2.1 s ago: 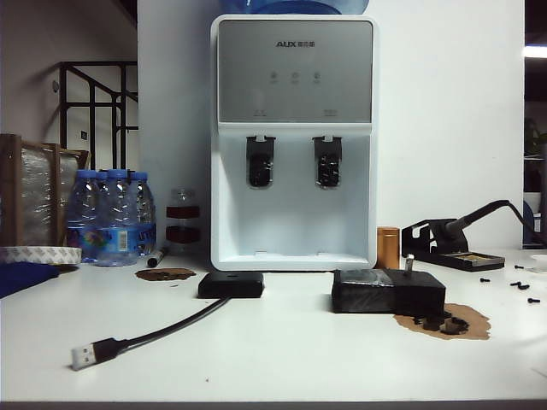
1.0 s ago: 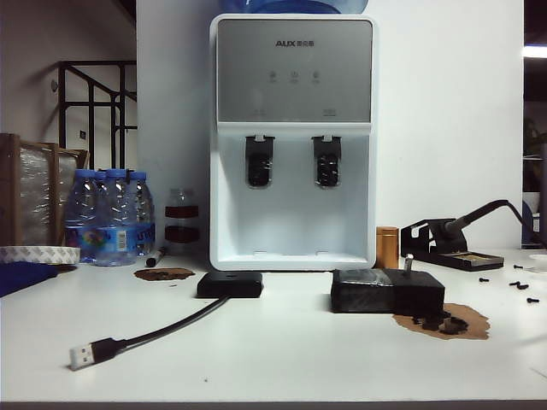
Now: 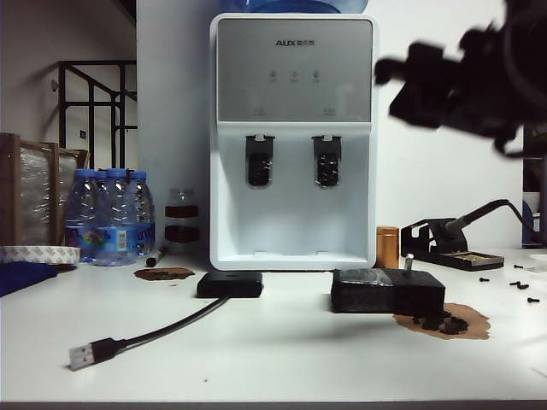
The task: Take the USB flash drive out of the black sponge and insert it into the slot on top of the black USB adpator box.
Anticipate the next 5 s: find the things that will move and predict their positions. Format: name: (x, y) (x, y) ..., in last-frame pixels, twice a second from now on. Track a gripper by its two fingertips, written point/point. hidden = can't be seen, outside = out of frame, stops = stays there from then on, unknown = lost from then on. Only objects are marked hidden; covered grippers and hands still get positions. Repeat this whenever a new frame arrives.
silver USB flash drive: (409, 267) (409, 267) (410, 267) (425, 268) (421, 266) (421, 266) (421, 266) hidden hidden hidden hidden
black taped sponge block: (388, 291) (388, 291) (390, 291) (405, 285) (403, 296) stops
robot's left gripper: outside (222, 40)/(222, 40) (294, 170)/(294, 170) (330, 201)/(330, 201) (363, 230)/(363, 230) (379, 272)/(379, 272) (382, 272)/(382, 272) (381, 277)/(382, 277) (379, 283)/(379, 283) stops
robot's right gripper: (388, 108)/(420, 114) (382, 207)/(414, 209) (370, 245)/(402, 249) (394, 244)/(427, 248) (381, 209)/(413, 212) (393, 212)/(425, 210) (411, 258)/(442, 256) (399, 266)/(429, 264) (396, 267)/(423, 265) (407, 268)/(412, 268) (406, 256)/(411, 256)

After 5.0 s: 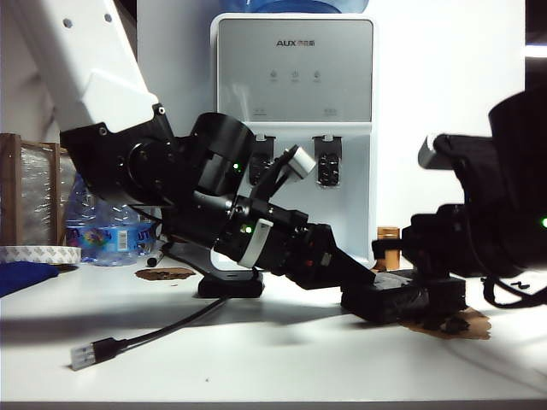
silver USB flash drive: hidden (401, 168) (357, 116) (309, 92) (263, 110) (231, 185) (224, 240) (233, 255) (252, 261) (236, 264) (233, 264)
robot's left gripper: (376, 283)/(376, 283) (375, 274)/(375, 274) (332, 192)/(332, 192) (214, 155)/(214, 155) (146, 191)/(146, 191) (98, 213)/(98, 213) (91, 209)/(91, 209) (93, 205)/(93, 205) stops
robot's right gripper: (406, 255)/(411, 255) (396, 164)/(400, 165) (353, 102)/(356, 105) (307, 70)/(308, 73) (237, 89)/(237, 92) (220, 180)/(221, 182) (205, 235)/(206, 235) (209, 255)/(210, 254) (234, 255)/(235, 255) (213, 259)/(214, 258) (215, 260)/(216, 259)

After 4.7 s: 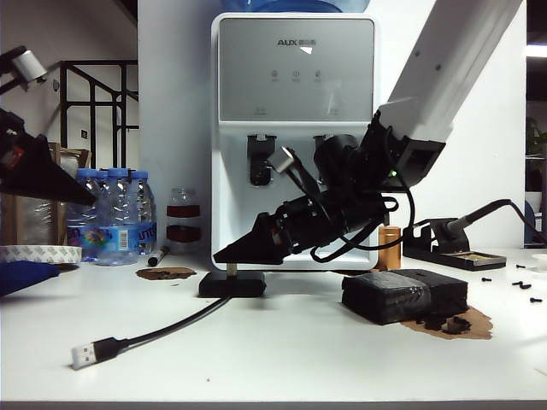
robot's right gripper: (213, 259)/(214, 259) (215, 260)/(216, 259) (222, 263)/(223, 262) (219, 264)/(220, 263) (216, 260)/(216, 258) (218, 267)/(218, 266) (219, 273)/(220, 271) (218, 278)/(218, 277) (218, 281)/(219, 279) (218, 281)/(222, 275) (221, 230)/(227, 225)

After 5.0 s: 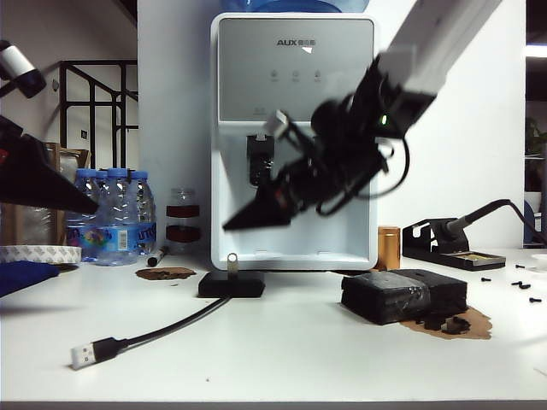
robot's left gripper: (97, 209)/(97, 209) (109, 158)/(109, 158) (51, 61)/(51, 61) (10, 5)/(10, 5) outside outside outside outside outside stops
robot's right gripper: (221, 228)/(227, 223) (230, 153)/(230, 153) (287, 122)/(289, 122) (403, 46)/(406, 46) outside outside outside outside outside stops

